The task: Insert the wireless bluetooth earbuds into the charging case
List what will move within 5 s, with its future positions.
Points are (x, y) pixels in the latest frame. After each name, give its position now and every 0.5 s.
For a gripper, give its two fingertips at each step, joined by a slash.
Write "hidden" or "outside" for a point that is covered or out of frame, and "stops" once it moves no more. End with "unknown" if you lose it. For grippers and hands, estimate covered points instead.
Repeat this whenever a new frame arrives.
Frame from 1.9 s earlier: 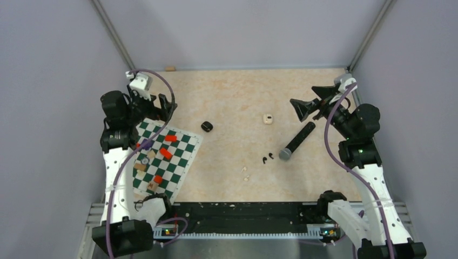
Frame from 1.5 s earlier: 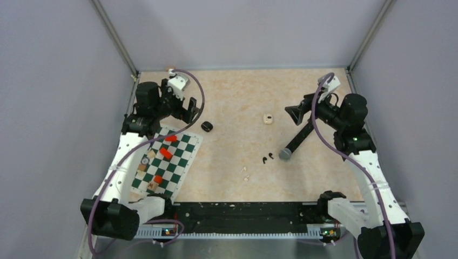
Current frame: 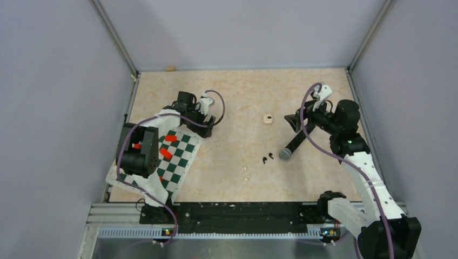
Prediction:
robot's left gripper: (198, 126)/(211, 135) (199, 127)/(212, 136) (201, 128)/(214, 137) (203, 130)/(215, 139) (207, 132)/(218, 142) (204, 130)/(216, 140) (196, 120)/(210, 131) (198, 117)/(212, 125) (190, 109)/(206, 115) (190, 114)/(206, 122) (195, 122)/(209, 132)

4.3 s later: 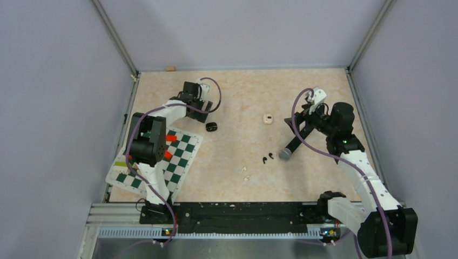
black charging case: (211, 127) (214, 129) (216, 130) (217, 130) (216, 129) (216, 129) (219, 133) (220, 133) (220, 133) (220, 133) (223, 120)
robot's left gripper: (187, 112)/(203, 119) (195, 118)/(209, 128) (198, 121)/(211, 132) (199, 119)/(212, 130) (189, 105)/(206, 113) (195, 114)/(211, 122) (201, 122)/(216, 129) (201, 122)/(216, 129) (195, 121)/(211, 127) stops
robot's right gripper: (285, 118)/(302, 106) (285, 118)/(302, 106) (285, 118)/(302, 106) (284, 119)/(300, 107) (273, 123)/(286, 111) (236, 127)/(248, 115) (223, 131)/(235, 120) (221, 139)/(230, 127) (218, 141)/(226, 130) (221, 139)/(225, 133) (224, 129)/(228, 122)

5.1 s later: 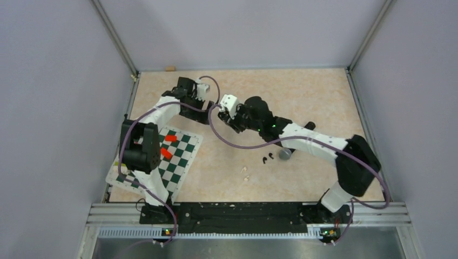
black charging case: (223, 117) (241, 116) (244, 117) (244, 117) (243, 119) (243, 119) (241, 124) (239, 131) (242, 139) stops
robot's left gripper: (193, 118)/(209, 123) (215, 91)/(225, 101) (232, 111)/(236, 119) (239, 118)/(241, 123) (242, 121)/(243, 124) (242, 121)/(243, 123) (238, 126)/(239, 128) (238, 137)/(238, 141) (239, 138)/(239, 143) stops
robot's right gripper: (226, 122)/(230, 114) (245, 123)/(250, 114) (248, 121)/(253, 112) (247, 124)/(251, 115) (245, 126)/(249, 117) (244, 127)/(250, 116) (247, 131)/(253, 110) (247, 147)/(247, 132) (247, 146)/(248, 134) (247, 142)/(248, 131) (246, 142)/(247, 134)

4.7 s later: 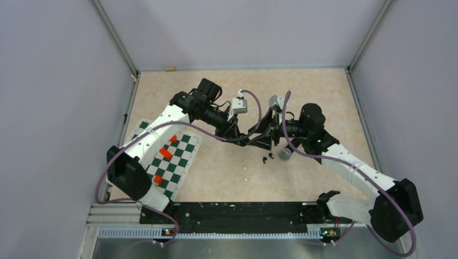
black charging case: (243, 140) (243, 141) (243, 141) (243, 137) (244, 137) (244, 136) (245, 135) (245, 134) (230, 126) (214, 123) (210, 127)
robot's left gripper: (241, 139)/(241, 143) (242, 140)/(242, 145) (242, 141)/(242, 145) (244, 135)/(244, 147) (245, 136)/(245, 143) (245, 137)/(245, 142) (245, 137)/(245, 141) (245, 138)/(245, 142) (235, 129)/(236, 133) (212, 128)/(213, 132) (209, 130)/(210, 135)
robot's right gripper: (247, 141)/(248, 131) (246, 142)/(246, 135) (245, 141)/(245, 139) (247, 138)/(247, 135) (247, 135)/(247, 133) (247, 135)/(248, 133) (248, 136)/(249, 130) (252, 131)/(255, 122) (255, 129)/(260, 113) (251, 148)/(255, 133) (256, 151)/(259, 139)

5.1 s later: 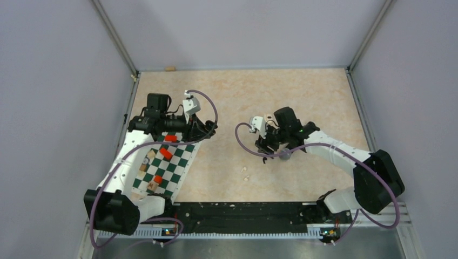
black charging case: (210, 127) (210, 131) (210, 132) (210, 132) (210, 131) (210, 129) (211, 105) (229, 111) (242, 117) stops
black earbud: (264, 160) (264, 160) (264, 160) (264, 159) (262, 153) (260, 143) (257, 104) (253, 105) (245, 111) (243, 112) (242, 112)
robot's left gripper: (209, 131)/(210, 136) (210, 134)/(210, 139) (210, 135)/(210, 140) (210, 136)/(210, 141) (209, 136)/(210, 141) (209, 135)/(210, 139) (208, 110)/(211, 114) (234, 115)/(236, 119) (241, 121)/(243, 125) stops
robot's right gripper: (258, 151)/(261, 139) (264, 154)/(266, 144) (264, 157)/(266, 148) (265, 161)/(266, 153) (264, 158)/(264, 156) (262, 150)/(263, 148) (260, 107)/(261, 104) (258, 94)/(260, 92) (249, 109)/(250, 107) (243, 112)/(245, 109) (242, 111)/(244, 108)

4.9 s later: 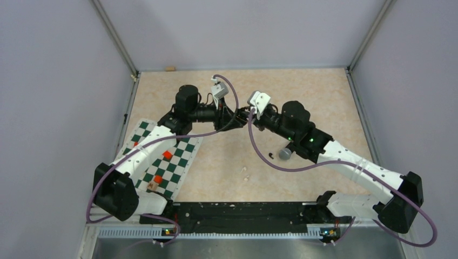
robot's right gripper: (242, 111)/(244, 108) (241, 111)/(242, 109) (240, 112)/(242, 110) (240, 112)/(241, 110) (239, 112)/(241, 110) (238, 112)/(240, 110) (236, 115)/(240, 109) (235, 117)/(239, 108) (243, 121)/(247, 111) (244, 124)/(249, 112) (240, 119)/(247, 106)

